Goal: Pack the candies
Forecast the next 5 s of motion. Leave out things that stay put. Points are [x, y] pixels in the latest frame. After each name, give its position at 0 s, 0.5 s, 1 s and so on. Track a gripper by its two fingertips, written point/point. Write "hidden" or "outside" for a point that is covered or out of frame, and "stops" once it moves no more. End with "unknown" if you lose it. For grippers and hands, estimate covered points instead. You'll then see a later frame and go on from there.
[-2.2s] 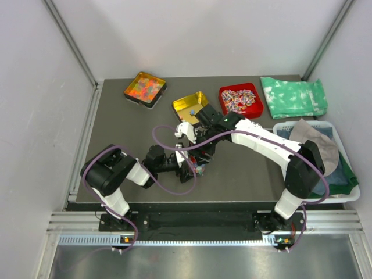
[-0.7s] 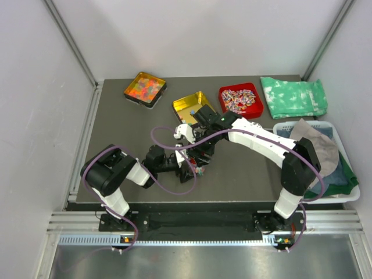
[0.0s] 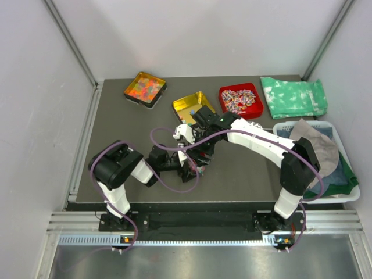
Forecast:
robot's right gripper: [198, 165]/[200, 152] [198, 165]/[200, 151] [200, 167]/[202, 149] [208, 163]/[208, 144] [203, 163]/[201, 145] [199, 163]/[196, 147] [199, 164]/[199, 151] [197, 161]/[201, 149] [195, 166]/[202, 149] [197, 167]/[202, 149] [202, 168]/[204, 150]

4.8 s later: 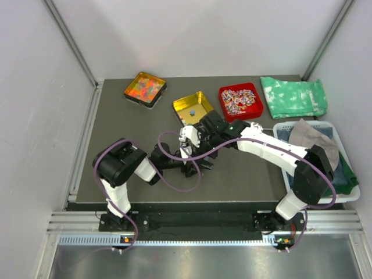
robot's right gripper: [200, 167]/[203, 148] [203, 167]/[205, 149] [204, 160]/[208, 143] [200, 149]/[207, 133] [200, 145]/[207, 129] [207, 157]/[206, 137] [202, 165]/[201, 146] [201, 160]/[200, 142] [199, 157]/[200, 146] [198, 156]/[203, 146] [197, 154]/[207, 142]

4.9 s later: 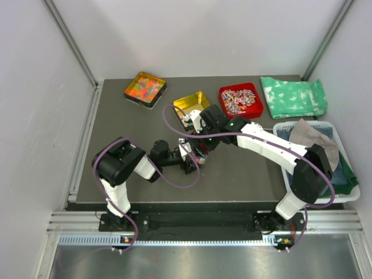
robot's right gripper: [197, 154]/[206, 143] [198, 156]/[208, 140] [194, 162]/[201, 145] [201, 157]/[203, 138] [207, 159]/[205, 140] [207, 156]/[207, 145] [205, 157]/[207, 147] [203, 157]/[207, 148] [203, 164]/[208, 148] [215, 162]/[214, 142] [206, 156]/[203, 138]

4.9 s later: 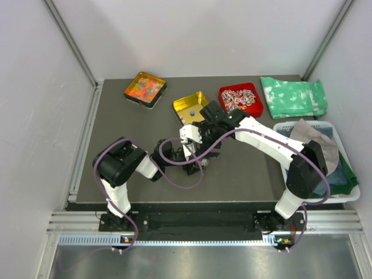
robot's right gripper: [207, 157]/[205, 138] [204, 156]/[202, 143] [202, 156]/[203, 145] [198, 155]/[204, 145] [196, 160]/[205, 143] [204, 157]/[207, 138] [205, 161]/[204, 142] [203, 157]/[202, 140] [201, 155]/[202, 144] [199, 155]/[204, 145] [197, 160]/[208, 145]

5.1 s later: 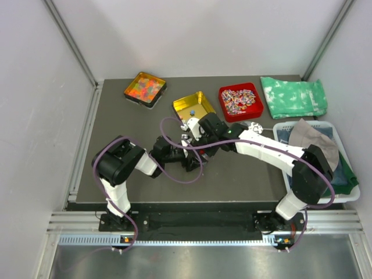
robot's right gripper: [197, 160]/[208, 145] [204, 157]/[209, 139] [204, 158]/[204, 140] [203, 157]/[202, 143] [202, 156]/[203, 145] [199, 154]/[204, 142] [198, 156]/[208, 140] [204, 151]/[211, 134] [201, 143]/[211, 128] [202, 139]/[212, 123] [213, 149]/[216, 130]

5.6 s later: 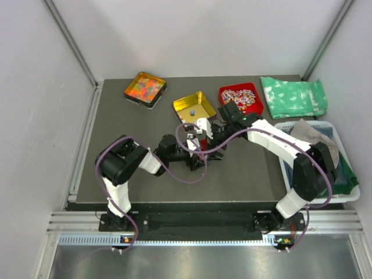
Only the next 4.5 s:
robot's right gripper: [207, 159]/[206, 141] [205, 154]/[205, 138] [203, 155]/[205, 142] [201, 156]/[208, 139] [207, 153]/[210, 135] [206, 156]/[207, 137] [204, 153]/[205, 136] [202, 152]/[203, 139] [201, 151]/[204, 140] [199, 149]/[205, 139]

